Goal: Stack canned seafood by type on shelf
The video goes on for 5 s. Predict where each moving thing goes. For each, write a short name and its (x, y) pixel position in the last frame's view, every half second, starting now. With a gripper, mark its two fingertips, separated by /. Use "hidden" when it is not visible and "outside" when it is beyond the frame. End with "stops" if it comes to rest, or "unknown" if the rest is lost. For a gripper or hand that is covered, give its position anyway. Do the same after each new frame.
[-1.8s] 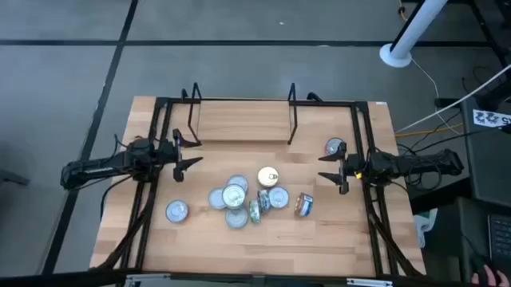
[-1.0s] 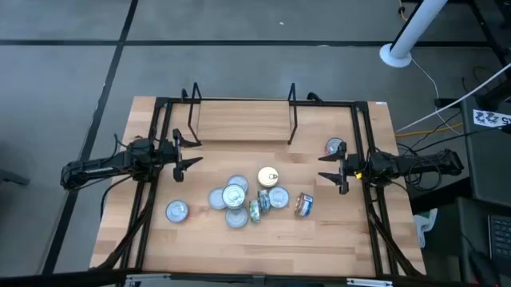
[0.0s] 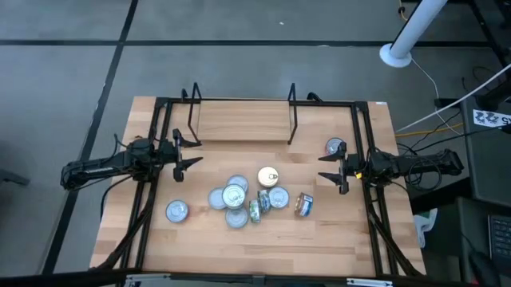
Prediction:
robot's left gripper: (202, 146)/(203, 159) (201, 143)/(202, 155) (200, 141)/(199, 150) (202, 139)/(200, 147) (219, 144)/(218, 154) (224, 165)/(227, 172) (217, 188)/(224, 192) (218, 191)/(226, 194) (222, 193)/(229, 196) (223, 194)/(229, 196) (226, 195)/(227, 196)
robot's right gripper: (318, 173)/(318, 160) (318, 173)/(318, 160) (318, 172)/(318, 158) (319, 171)/(318, 158) (320, 170)/(320, 156) (317, 171)/(317, 156) (303, 176)/(302, 161) (284, 182)/(281, 167) (272, 184)/(269, 169) (271, 190)/(266, 176) (271, 190)/(266, 176)

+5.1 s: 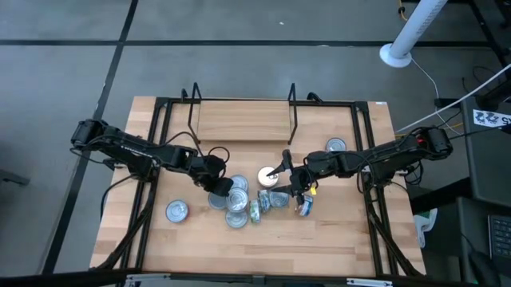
silver can with red label: (236, 200) (236, 200) (236, 200) (240, 198) (247, 186) (250, 168) (248, 148) (244, 131) (244, 128) stops
robot's left gripper: (227, 195)/(227, 196) (227, 195)/(227, 195) (228, 195)/(228, 195) (233, 192)/(233, 192) (238, 183)/(238, 183) (240, 167)/(240, 167) (239, 149)/(239, 149) (234, 133)/(234, 133) (235, 132)/(235, 132) (235, 130)/(235, 130) (233, 128)/(234, 127)
robot's right gripper: (271, 190)/(266, 176) (273, 196)/(267, 182) (267, 201)/(260, 190) (264, 201)/(258, 191) (262, 196)/(257, 186) (260, 187)/(257, 177) stops

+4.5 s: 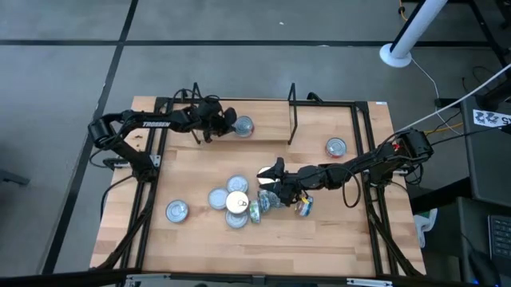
robot's left gripper: (235, 130)/(235, 130) (233, 128)/(234, 127) (234, 130)/(238, 128) (239, 131)/(242, 130) (244, 146)/(247, 148) (246, 159)/(247, 163) (253, 184)/(251, 190) (261, 203)/(257, 211) (280, 195)/(276, 208) (281, 196)/(275, 211) (270, 204)/(261, 215)
robot's right gripper: (260, 187)/(257, 177) (260, 187)/(257, 177) (260, 179)/(258, 169) (260, 180)/(259, 168) (261, 177)/(263, 162) (262, 179)/(265, 166) (263, 179)/(265, 164) (276, 167)/(280, 152) (296, 159)/(299, 144) (303, 156)/(306, 141) (303, 157)/(306, 142)

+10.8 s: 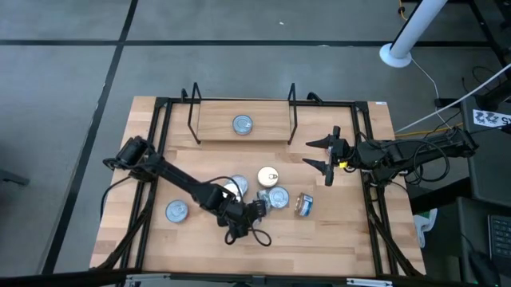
silver can with green label: (255, 214) (257, 210) (259, 207) (260, 202) (254, 189) (242, 159) (222, 139) (216, 129) stops
robot's left gripper: (258, 217)/(251, 218) (256, 218)/(250, 221) (257, 214)/(251, 217) (258, 205)/(253, 209) (259, 194)/(254, 198) (247, 160)/(243, 164) (227, 137)/(225, 144) (223, 125)/(222, 132) (223, 119)/(223, 126) (224, 119)/(223, 125) (225, 123)/(224, 130)

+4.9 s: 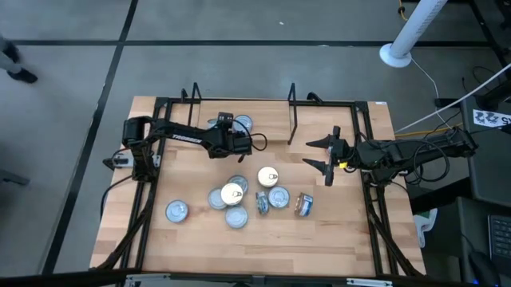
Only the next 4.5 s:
robot's left gripper: (225, 123)/(224, 129) (225, 124)/(224, 131) (225, 121)/(223, 132) (233, 121)/(231, 133) (239, 120)/(240, 132) (234, 127)/(241, 139) (236, 144)/(243, 157) (236, 149)/(244, 162) stops
robot's right gripper: (303, 159)/(306, 144) (303, 159)/(306, 144) (303, 159)/(306, 144) (303, 159)/(306, 144) (303, 167)/(304, 151) (300, 181)/(297, 165) (291, 192)/(286, 179) (283, 200)/(275, 189) (275, 202)/(265, 195) (274, 201)/(262, 197)

